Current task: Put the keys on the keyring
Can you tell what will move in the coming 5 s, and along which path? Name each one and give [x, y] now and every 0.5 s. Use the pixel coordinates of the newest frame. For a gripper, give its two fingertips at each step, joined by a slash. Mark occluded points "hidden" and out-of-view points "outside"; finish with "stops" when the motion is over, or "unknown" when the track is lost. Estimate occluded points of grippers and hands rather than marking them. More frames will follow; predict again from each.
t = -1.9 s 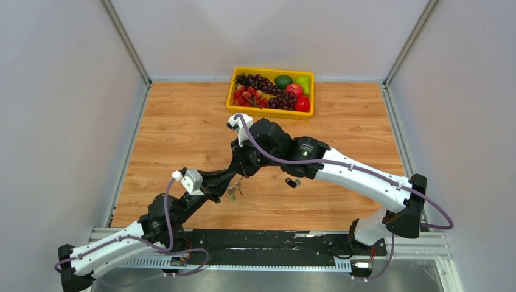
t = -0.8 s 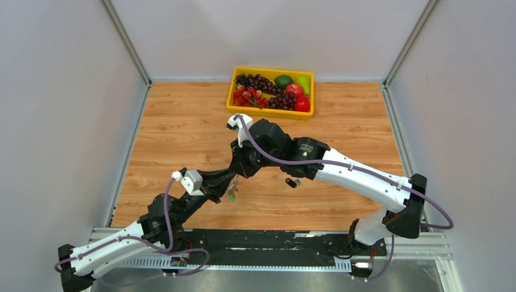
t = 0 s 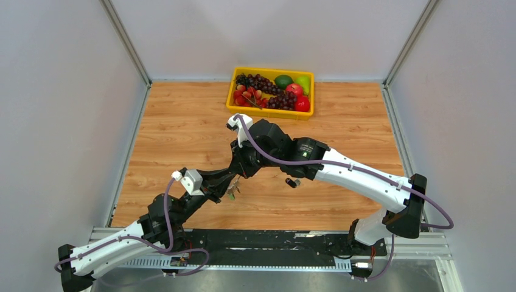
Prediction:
robot's left gripper: [233, 168]/[236, 171] [233, 168]/[236, 170] [234, 169]/[234, 169] [234, 169]/[234, 169] [233, 167]/[235, 170] [231, 167]/[235, 170] [231, 167]/[234, 170] [229, 169]/[229, 169] stops
robot's right gripper: [230, 168]/[230, 168] [230, 168]/[230, 168] [230, 168]/[230, 168] [230, 168]/[230, 168] [230, 167]/[230, 167] [230, 167]/[230, 167] [230, 167]/[230, 167] [227, 167]/[227, 167] [227, 170]/[233, 165] [258, 164]/[268, 158] [277, 176]/[288, 173]

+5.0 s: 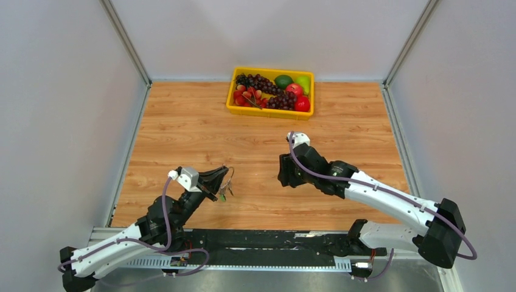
key with black fob: hidden [293, 182] [293, 182] [293, 182] [293, 182] [293, 182] [292, 179] [289, 171] [280, 172] [259, 187] [243, 190]
robot's right gripper: [279, 177]/[290, 174] [296, 188]/[305, 190] [299, 188]/[305, 192] [299, 186]/[303, 191] [297, 185]/[301, 189] [297, 184]/[299, 187] [298, 184]/[299, 185] [298, 176]/[298, 176] [281, 165]/[281, 165] [261, 178]/[261, 178] [241, 183]/[241, 183]

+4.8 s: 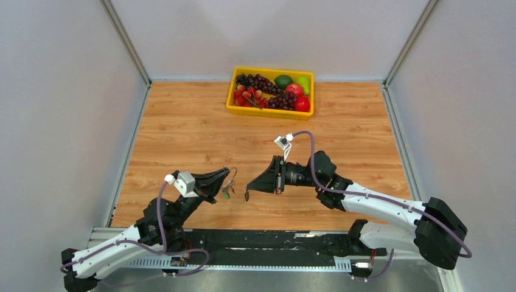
key with black fob: [247, 194] [236, 184] [232, 182] [229, 181] [227, 179] stops
robot's right gripper: [247, 185]/[247, 185] [236, 176]/[236, 176] [231, 175]/[231, 175] [230, 172]/[230, 172] [229, 170]/[229, 170] [225, 169]/[225, 169] [225, 168]/[225, 168] stops

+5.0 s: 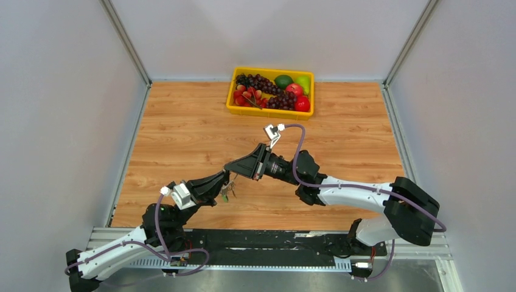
metal keyring with keys: [229, 181] [229, 183] [229, 182] [231, 184] [232, 187] [232, 188] [231, 190] [232, 192] [235, 195] [249, 183] [260, 169]
key with black fob: [227, 176] [231, 179] [231, 180] [233, 182] [234, 184] [232, 185] [229, 184] [229, 185] [231, 189] [240, 183] [256, 182]
robot's left gripper: [229, 171]/[229, 171] [229, 172]/[229, 172] [228, 171]/[228, 171] [230, 173]/[230, 173] [233, 176]/[233, 176] [231, 174]/[232, 175] [227, 172]/[227, 173] [232, 178]/[232, 179] [233, 180]/[233, 181] [224, 173]/[224, 177] [221, 169]/[225, 172]
robot's right gripper: [225, 165]/[225, 165] [226, 169]/[226, 169] [231, 175]/[233, 174] [239, 168]/[243, 164] [231, 171]/[237, 163] [228, 180]/[236, 167] [240, 187]/[247, 169] [240, 193]/[245, 175] [241, 190]/[241, 190] [258, 177]/[258, 177] [268, 166]/[268, 166]

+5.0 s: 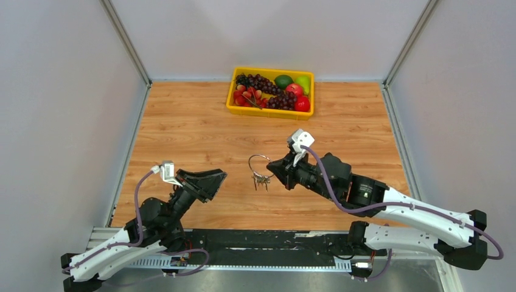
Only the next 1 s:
key with black fob: [257, 182] [264, 177] [265, 172]
robot's left gripper: [220, 169]/[225, 172] [227, 173]/[236, 177] [228, 173]/[238, 178]

